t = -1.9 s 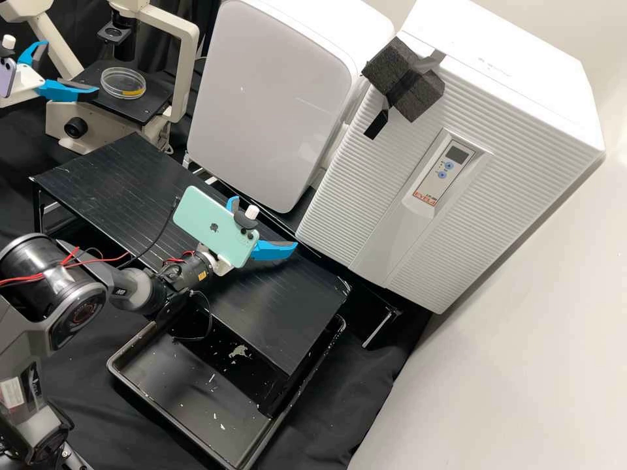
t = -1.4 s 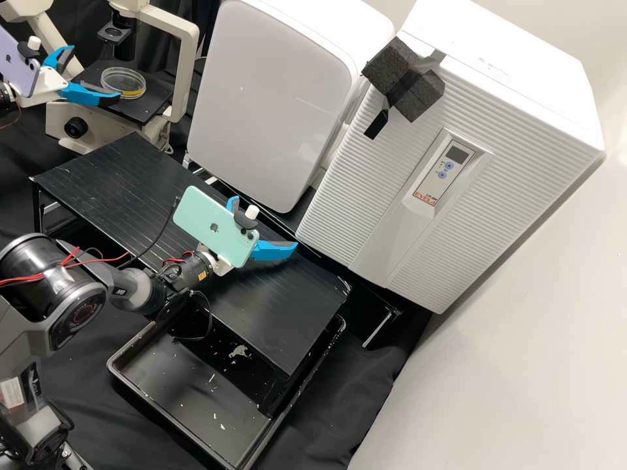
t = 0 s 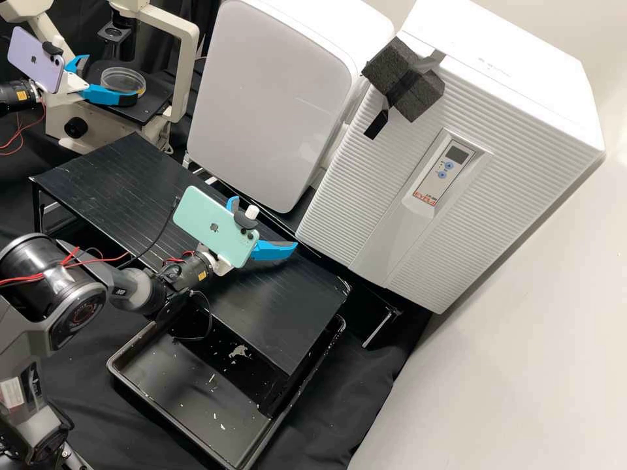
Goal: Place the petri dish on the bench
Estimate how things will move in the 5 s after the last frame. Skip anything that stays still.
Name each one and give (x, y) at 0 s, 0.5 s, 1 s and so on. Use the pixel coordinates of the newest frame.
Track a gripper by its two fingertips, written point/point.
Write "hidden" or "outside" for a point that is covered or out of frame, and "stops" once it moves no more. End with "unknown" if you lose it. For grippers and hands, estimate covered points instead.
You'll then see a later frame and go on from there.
left gripper: (138, 93)/(89, 55) (139, 93)/(90, 55) (139, 93)/(90, 55) (138, 92)/(90, 55) (134, 86)/(91, 54) (128, 81)/(93, 54) (128, 80)/(100, 57) (129, 84)/(105, 62) (130, 90)/(106, 66) (132, 96)/(104, 67) (133, 102)/(102, 69)

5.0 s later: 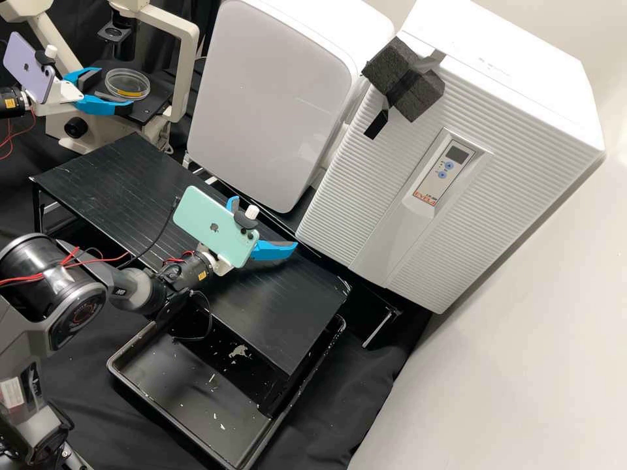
left gripper: (133, 102)/(102, 69) (137, 101)/(101, 64) (140, 99)/(100, 60) (142, 98)/(100, 58) (142, 97)/(99, 58) (142, 96)/(100, 58) (140, 92)/(105, 60) (138, 88)/(110, 62) (136, 91)/(110, 65) (134, 95)/(109, 70) (134, 102)/(110, 77)

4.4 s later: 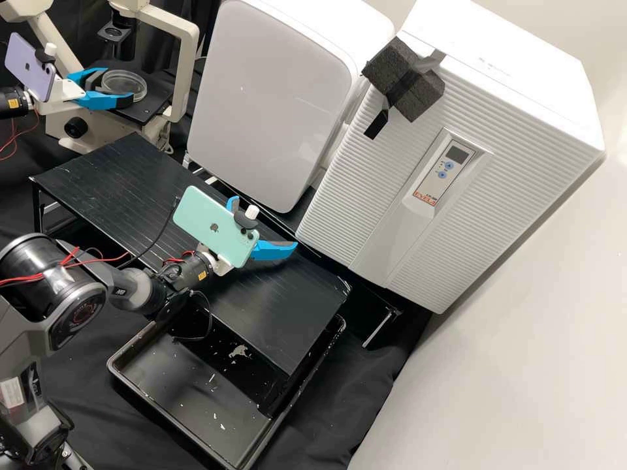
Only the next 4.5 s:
clear petri dish: (124, 86) (125, 94) (125, 102) (147, 151) (168, 185) (179, 203) (182, 212) stops
left gripper: (134, 94)/(109, 69) (134, 101)/(110, 75) (133, 108)/(111, 82) (147, 162)/(142, 129) (162, 200)/(168, 162) (171, 218)/(181, 180) (178, 225)/(186, 191) (178, 227)/(187, 194) (160, 232)/(174, 188) (129, 185)/(125, 119)

